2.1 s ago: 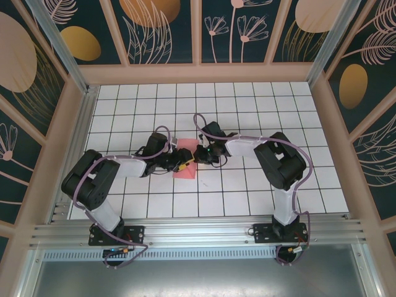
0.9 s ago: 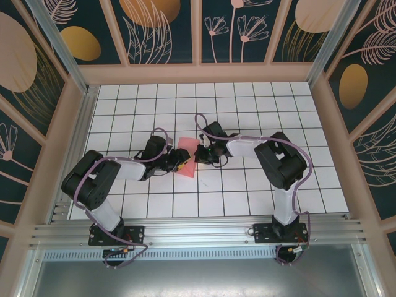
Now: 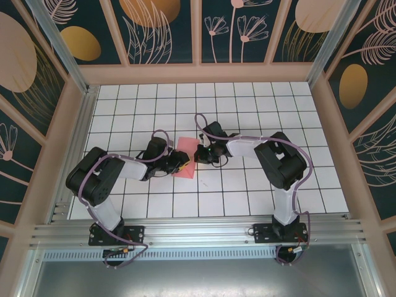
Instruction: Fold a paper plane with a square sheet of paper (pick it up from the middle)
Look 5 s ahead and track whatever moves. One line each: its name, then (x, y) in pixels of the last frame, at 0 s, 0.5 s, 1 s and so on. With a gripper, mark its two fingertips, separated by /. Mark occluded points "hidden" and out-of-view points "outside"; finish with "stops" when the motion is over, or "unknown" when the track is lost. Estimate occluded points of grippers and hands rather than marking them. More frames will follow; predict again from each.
pink folded paper sheet: (187, 158) (188, 158) (188, 158) (188, 157) (185, 156) (182, 155) (179, 156) (177, 158) stops
robot's left gripper: (187, 163)/(190, 160) (187, 163)/(190, 160) (187, 164)/(190, 160) (187, 164)/(191, 159) (180, 168)/(186, 163) (178, 169)/(179, 169) (179, 169)/(179, 169) (173, 145)/(176, 144) (177, 146)/(178, 146) stops
robot's right gripper: (195, 161)/(196, 161) (198, 154)/(202, 155) (195, 159)/(199, 160) (195, 160)/(196, 160) (195, 159)/(195, 159) (193, 156)/(193, 156) (190, 158)/(191, 158) (188, 158)/(188, 158) (187, 161)/(187, 161) (184, 158)/(185, 158) (183, 160)/(183, 160)

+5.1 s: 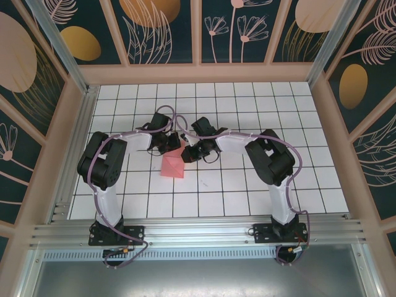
robot's left gripper: (179, 146)/(179, 146) (179, 146)/(179, 146) (180, 146)/(180, 146) (180, 147)/(180, 146) (166, 147)/(171, 144) (161, 170)/(162, 170) stops
robot's right gripper: (183, 160)/(183, 160) (183, 162)/(184, 162) (181, 160)/(181, 160) (181, 161)/(181, 161) (179, 162)/(180, 162) (177, 164)/(178, 164) (176, 165)/(177, 164) (175, 163)/(176, 163) stops

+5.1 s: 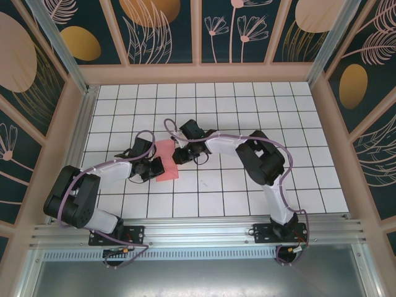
robot's left gripper: (162, 172)/(162, 172) (162, 172)/(163, 172) (163, 166)/(164, 165) (167, 162)/(167, 162) (164, 167)/(164, 166) stops
robot's right gripper: (175, 161)/(176, 161) (174, 161)/(175, 161) (174, 161)/(176, 161) (174, 161)/(175, 161) (174, 162)/(175, 161) (173, 159)/(177, 158) (170, 166)/(171, 166) (172, 171)/(173, 171) (174, 173)/(175, 173) (180, 179)/(182, 179) (173, 170)/(174, 170)

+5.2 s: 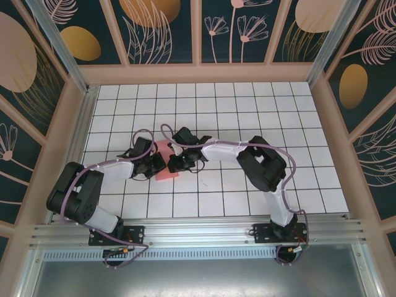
robot's left gripper: (163, 167)/(164, 166) (164, 166)/(164, 166) (164, 166)/(164, 166) (164, 166)/(164, 166) (163, 165)/(163, 165) (157, 160)/(157, 159) (145, 154)/(146, 154) (155, 157)/(157, 156) (157, 163)/(160, 160) (157, 164)/(161, 160) (163, 161)/(168, 156)
robot's right gripper: (170, 171)/(172, 170) (179, 179)/(180, 178) (174, 162)/(175, 162) (172, 171)/(173, 171) (175, 175)/(176, 174) (175, 174)/(176, 173) (175, 174)/(176, 173) (172, 165)/(180, 165) (173, 158)/(181, 156) (173, 159)/(174, 159) (174, 153)/(174, 153)

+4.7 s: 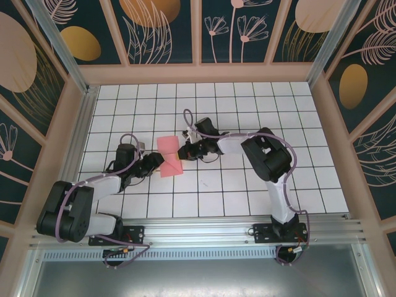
pink folded paper sheet: (170, 157) (170, 156) (169, 154) (169, 152) (160, 143) (153, 146) (175, 150) (193, 152) (196, 152) stops
robot's left gripper: (160, 164)/(164, 159) (165, 160)/(170, 155) (166, 155)/(169, 152) (167, 153)/(168, 152) (162, 149)/(162, 149) (157, 140)/(158, 140) (185, 152)/(186, 152) (198, 159)/(203, 160) (205, 141)/(217, 142) (186, 153)/(195, 151) (191, 158)/(194, 157)
robot's right gripper: (177, 158)/(177, 158) (174, 154)/(174, 154) (174, 154)/(175, 154) (175, 154)/(176, 154) (182, 142)/(190, 146) (218, 135)/(234, 141) (243, 138)/(258, 147) (252, 139)/(267, 150) (237, 141)/(251, 149) (211, 155)/(222, 161) (207, 166)/(211, 169)

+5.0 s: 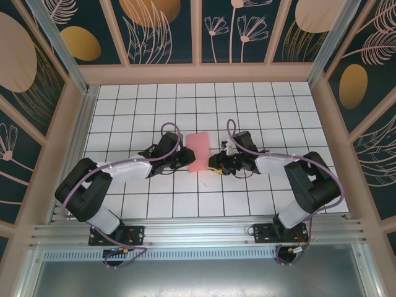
robot's left gripper: (191, 158)/(194, 157) (192, 164)/(193, 164) (194, 167)/(194, 167) (187, 158)/(189, 158) (188, 157)/(188, 157) (190, 157)/(190, 157) (188, 153)/(189, 153) (189, 146)/(190, 146) stops
robot's right gripper: (207, 166)/(211, 169) (209, 169)/(209, 169) (210, 173)/(210, 173) (207, 167)/(207, 167) (206, 168)/(207, 168) (199, 158)/(199, 158) (195, 158)/(196, 159) (194, 157)/(195, 157) (192, 156)/(192, 156) stops

